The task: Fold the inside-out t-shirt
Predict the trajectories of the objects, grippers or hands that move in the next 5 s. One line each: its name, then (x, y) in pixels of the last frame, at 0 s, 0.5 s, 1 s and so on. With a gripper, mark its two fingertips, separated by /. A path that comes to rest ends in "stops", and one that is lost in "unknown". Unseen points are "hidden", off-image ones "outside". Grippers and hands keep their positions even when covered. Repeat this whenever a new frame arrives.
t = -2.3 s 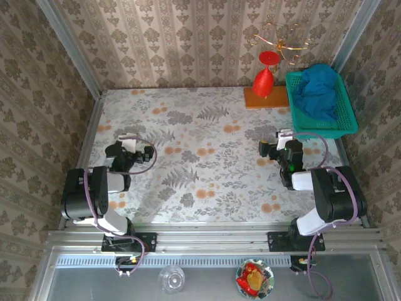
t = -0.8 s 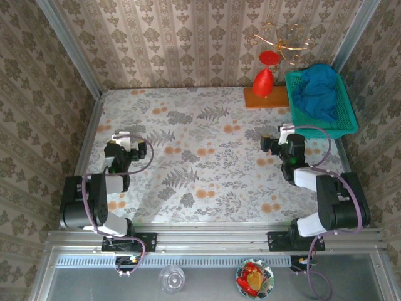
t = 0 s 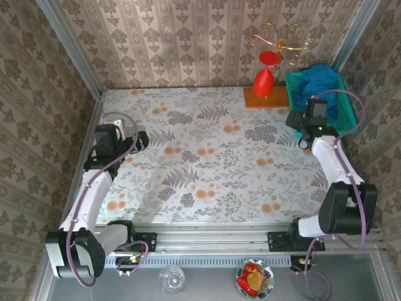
blue t-shirt: (316, 93) (316, 93) (316, 92) (317, 91) (310, 95) (289, 110) (266, 126) (251, 136) (249, 134) (234, 131) (208, 120)
robot's left gripper: (123, 142)/(143, 136) (129, 150)/(150, 148) (128, 153)/(149, 153) (128, 154)/(149, 154) (132, 153)/(153, 154) (136, 149)/(156, 152) (147, 145)/(166, 152) (185, 157)/(201, 167) (199, 161)/(215, 173) (208, 165)/(209, 166) (153, 108)/(153, 108)
robot's right gripper: (294, 117)/(311, 124) (303, 107)/(317, 116) (305, 100)/(316, 111) (310, 103)/(310, 103) (316, 72)/(316, 73) (321, 57)/(322, 57) (253, 82)/(254, 82) (242, 97)/(242, 97) (238, 92)/(239, 92) (242, 89)/(242, 90) (250, 82)/(251, 82)

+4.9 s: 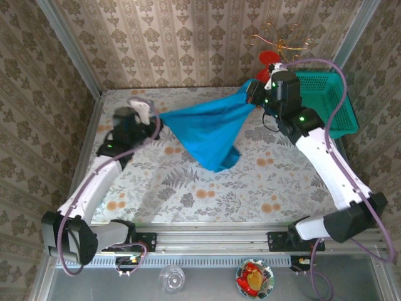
blue t-shirt: (211, 127) (200, 93) (203, 122) (207, 150) stops
robot's left gripper: (162, 120)/(163, 120) (135, 58)/(136, 58) (166, 148)/(166, 148) (166, 175)/(166, 175) (162, 173)/(163, 173) (159, 175)/(162, 174) (162, 164)/(173, 167) (190, 160)/(202, 173) (189, 156)/(204, 172) (175, 143)/(190, 156) (167, 146)/(179, 157)
robot's right gripper: (252, 86)/(253, 86) (248, 35)/(248, 35) (248, 127)/(251, 128) (239, 170)/(247, 170) (226, 182)/(230, 174) (225, 183)/(227, 178) (220, 173)/(221, 173) (217, 159)/(217, 159) (213, 160)/(213, 160) (218, 154)/(218, 155) (219, 151)/(219, 151)

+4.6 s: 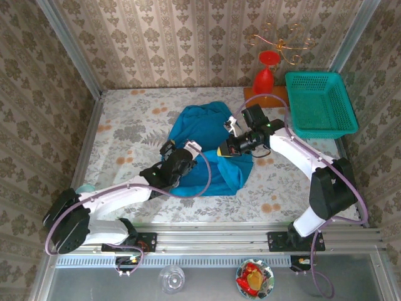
blue t-shirt: (206, 152) (206, 152) (206, 152) (206, 152) (206, 152) (206, 152) (205, 152) (205, 152) (207, 151) (209, 149) (207, 144)
robot's left gripper: (174, 143)/(189, 155) (165, 146)/(177, 157) (175, 151)/(179, 155) (187, 151)/(187, 152) (190, 159)/(195, 165) (189, 161)/(194, 167) (192, 162)/(194, 165) (195, 156)/(195, 157) (195, 142)/(196, 142) (197, 140)/(197, 141) (196, 145)/(196, 145)
robot's right gripper: (219, 154)/(219, 154) (219, 150)/(219, 150) (220, 149)/(221, 149) (226, 152)/(226, 152) (223, 153)/(225, 153) (220, 162)/(227, 162) (229, 165)/(236, 164) (235, 179)/(237, 179) (203, 184)/(204, 184) (193, 165)/(194, 165) (194, 142)/(207, 142)

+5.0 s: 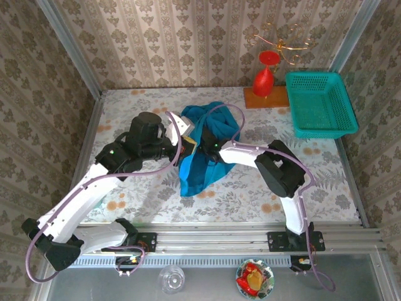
blue t-shirt: (207, 144) (207, 147) (205, 152) (201, 159) (199, 156) (197, 162) (197, 169) (199, 169) (201, 161) (202, 152) (205, 166)
robot's left gripper: (196, 145)/(196, 145) (191, 139)/(191, 139) (174, 125)/(175, 125) (168, 140)/(168, 140) (135, 146)/(136, 146) (119, 143)/(119, 142) (140, 151)/(140, 151) (144, 150)/(145, 150) (139, 118)/(139, 118) (137, 155)/(140, 153) (160, 153)/(168, 153)
robot's right gripper: (194, 142)/(207, 142) (197, 144)/(205, 143) (207, 161)/(207, 161) (205, 151)/(206, 151) (243, 141)/(243, 141) (270, 164)/(271, 165) (244, 162)/(255, 165) (215, 171)/(227, 170) (229, 132)/(230, 132) (243, 163)/(246, 163) (228, 163)/(238, 163)

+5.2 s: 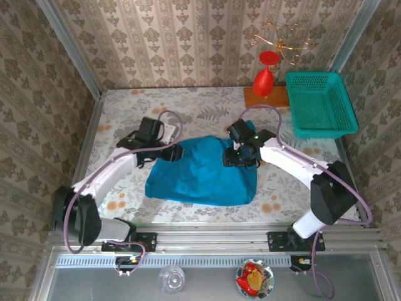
blue t-shirt: (206, 172) (206, 172) (206, 172) (208, 159) (213, 142) (209, 166) stops
robot's left gripper: (172, 150)/(181, 152) (185, 149)/(192, 155) (183, 149)/(187, 152) (180, 125)/(181, 125) (154, 105)/(154, 105) (150, 167)/(160, 166) (148, 167)/(158, 169) (147, 159)/(155, 159) (153, 158)/(153, 158) (152, 156)/(153, 156) (152, 153)/(152, 153)
robot's right gripper: (228, 162)/(239, 162) (230, 162)/(230, 162) (231, 166)/(232, 166) (247, 155)/(247, 155) (263, 148)/(264, 148) (261, 183)/(271, 186) (251, 177)/(261, 179) (241, 170)/(253, 172) (217, 141)/(230, 142) (205, 119)/(213, 120) (210, 120)/(211, 120)

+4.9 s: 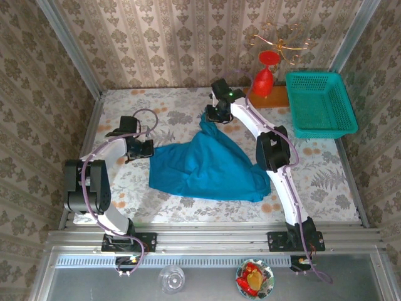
blue t-shirt: (209, 166) (203, 158) (188, 94) (211, 117) (207, 120) (212, 119) (203, 133) (199, 138) (197, 140) stops
robot's left gripper: (152, 153)/(152, 153) (139, 134)/(140, 133) (99, 93)/(99, 92) (98, 96)/(98, 96) (89, 74)/(90, 74) (82, 83)/(82, 83) (95, 66)/(95, 66) (126, 98)/(131, 95) (128, 116)/(137, 113) (136, 167)/(145, 165) (136, 170)/(145, 168)
robot's right gripper: (209, 120)/(212, 120) (216, 99)/(217, 99) (281, 48)/(281, 48) (313, 76)/(314, 77) (315, 66)/(316, 66) (351, 82)/(352, 82) (303, 59)/(303, 59) (229, 71)/(238, 71) (223, 121)/(233, 120) (223, 186)/(233, 187) (231, 180)/(239, 181)

